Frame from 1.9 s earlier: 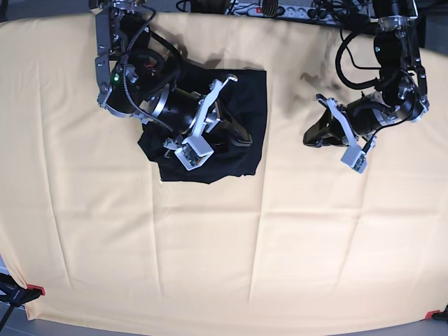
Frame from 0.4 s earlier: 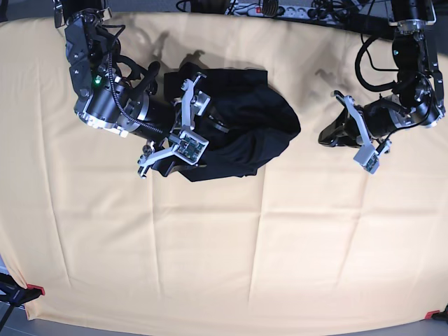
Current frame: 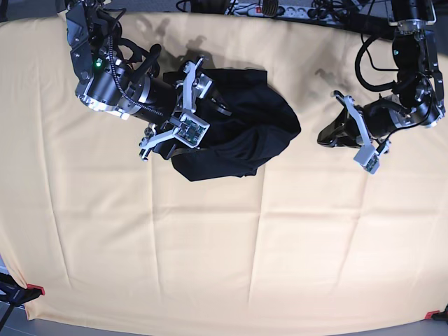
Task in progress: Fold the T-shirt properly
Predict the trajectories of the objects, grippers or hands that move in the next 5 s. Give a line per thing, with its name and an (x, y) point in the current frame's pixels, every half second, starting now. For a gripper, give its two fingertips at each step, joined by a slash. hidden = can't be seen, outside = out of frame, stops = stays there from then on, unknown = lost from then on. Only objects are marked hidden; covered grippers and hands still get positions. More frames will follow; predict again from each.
black T-shirt: (226, 123) (227, 123) (230, 123) (236, 119) (235, 119) (234, 122) (232, 132) (230, 142) (224, 153) (225, 146) (225, 145)
robot's left gripper: (314, 145)/(314, 144) (314, 145)/(314, 145) (314, 145)/(314, 145) (327, 143)/(327, 143) (290, 119)/(290, 118) (248, 71)/(248, 71) (266, 119)/(266, 119) (248, 167)/(248, 167) (235, 195)/(235, 194) (259, 229)/(259, 229) (237, 169)/(237, 169)
robot's right gripper: (231, 111)/(211, 143) (228, 122)/(225, 126) (310, 100)/(308, 104) (322, 134)/(307, 175) (241, 182)/(241, 183) (214, 190)/(213, 191) (197, 164)/(196, 165) (196, 119)/(196, 120) (178, 113)/(177, 114) (179, 132)/(178, 133) (204, 99)/(204, 100)

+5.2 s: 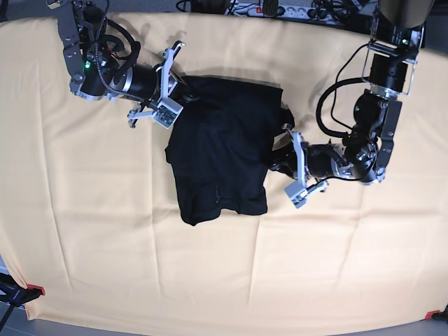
robot's left gripper: (254, 166)/(253, 165) (286, 163)/(286, 163) (255, 139)/(255, 139) (233, 120)/(233, 119) (235, 106)/(235, 105) (245, 131)/(245, 130) (296, 152)/(296, 151) (324, 97)/(324, 96) outside outside outside
robot's right gripper: (196, 93)/(195, 94) (196, 84)/(195, 85) (193, 142)/(193, 143) (192, 193)/(191, 194) (188, 177)/(187, 178) (152, 190)/(152, 191) (132, 166)/(132, 166) (106, 80)/(105, 81) outside outside outside

